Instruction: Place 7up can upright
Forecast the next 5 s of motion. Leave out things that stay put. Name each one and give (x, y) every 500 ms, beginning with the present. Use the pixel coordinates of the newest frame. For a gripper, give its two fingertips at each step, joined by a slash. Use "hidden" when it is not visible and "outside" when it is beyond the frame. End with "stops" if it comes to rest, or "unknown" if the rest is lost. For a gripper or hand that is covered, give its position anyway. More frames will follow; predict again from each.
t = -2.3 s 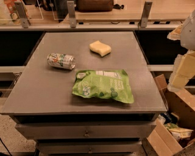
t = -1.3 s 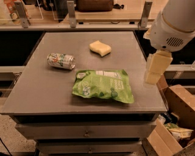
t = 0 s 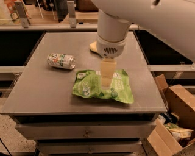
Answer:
robot gripper: (105, 88)/(108, 42) (91, 80)/(102, 43) (85, 77)/(98, 43) (83, 76)/(94, 42) (79, 75)/(91, 41) (73, 75)/(85, 42) (68, 75)/(80, 42) (62, 75)/(75, 43) (57, 75)/(70, 43) (56, 74)/(69, 44) (54, 74)/(67, 45)

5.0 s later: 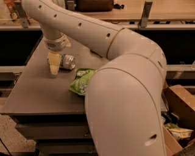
silver 7up can: (61, 61) (61, 61) (61, 61) (61, 58) (60, 58) (61, 58) (62, 60) (63, 62) (61, 58) (59, 54) (59, 52)
robot gripper: (54, 74)/(67, 45) (56, 72)/(65, 50) (58, 70)/(62, 54) (58, 67)/(63, 52) (57, 67)/(61, 52) (57, 66)/(62, 52) (58, 68)/(63, 54) (58, 70)/(63, 56) (56, 66)/(61, 52) (54, 62)/(59, 48) (53, 59)/(59, 45)

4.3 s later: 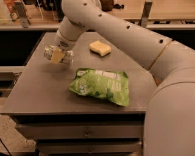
silver 7up can: (59, 55) (59, 53) (63, 51) (66, 51) (65, 50) (68, 50) (70, 50) (71, 50) (73, 51) (75, 52) (77, 53)
robot gripper: (54, 63)/(59, 49) (53, 60)/(59, 46) (56, 58)/(62, 44) (58, 56)/(65, 43) (57, 55)/(64, 42) (60, 54)/(66, 42) (62, 54)/(68, 42) (63, 54)/(70, 42) (65, 54)/(72, 43) (67, 55)/(74, 44) (69, 55)/(75, 45)

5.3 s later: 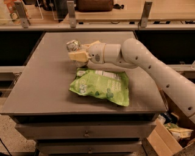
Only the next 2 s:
silver 7up can: (77, 53) (79, 54) (81, 54) stops
robot gripper: (69, 55)/(76, 45) (70, 56)/(78, 46) (72, 58)/(81, 46) (71, 63)/(88, 47) (75, 65)/(94, 46)

